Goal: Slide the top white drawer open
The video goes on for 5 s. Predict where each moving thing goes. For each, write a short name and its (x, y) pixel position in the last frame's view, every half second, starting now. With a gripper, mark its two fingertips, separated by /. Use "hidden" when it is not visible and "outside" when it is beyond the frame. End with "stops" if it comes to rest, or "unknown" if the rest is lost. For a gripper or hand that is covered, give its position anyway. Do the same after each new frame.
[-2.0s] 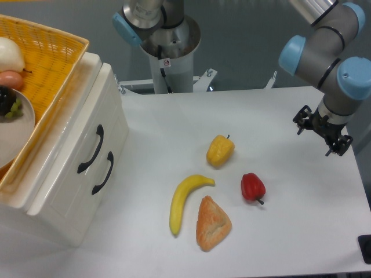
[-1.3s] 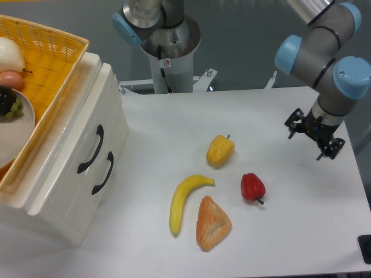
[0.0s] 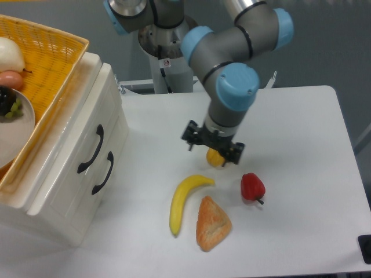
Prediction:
gripper: (221, 162)/(191, 148) (165, 157)/(134, 142) (137, 156)/(108, 140) (128, 157)/(99, 141) (121, 157)/(94, 141) (119, 158)/(94, 143) (114, 157)/(94, 145) (106, 155)/(93, 147) (104, 154)/(96, 148) stops

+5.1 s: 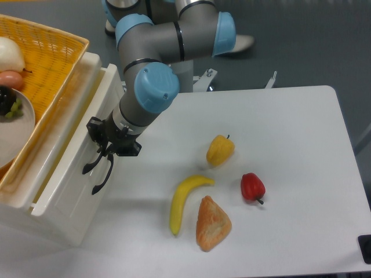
top white drawer: (78, 145) (81, 146) (84, 147) (88, 149) (92, 150) (95, 151) (99, 152) (102, 153) stops
gripper: (106, 153)/(99, 149) (112, 154)/(105, 150) (119, 156)/(112, 153) (128, 158)/(121, 155) (135, 160)/(128, 157) (145, 165)/(138, 162) (153, 166)/(146, 163) (158, 168)/(151, 165) (165, 170)/(158, 167) (171, 173)/(154, 165) (183, 174)/(156, 160)

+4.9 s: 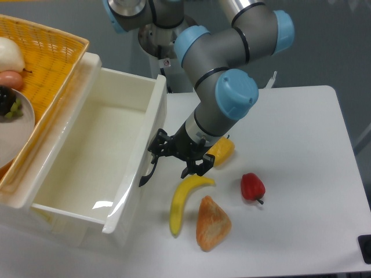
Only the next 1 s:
gripper: (180, 174)/(153, 161) (195, 175)/(163, 159) (231, 183)/(199, 167)

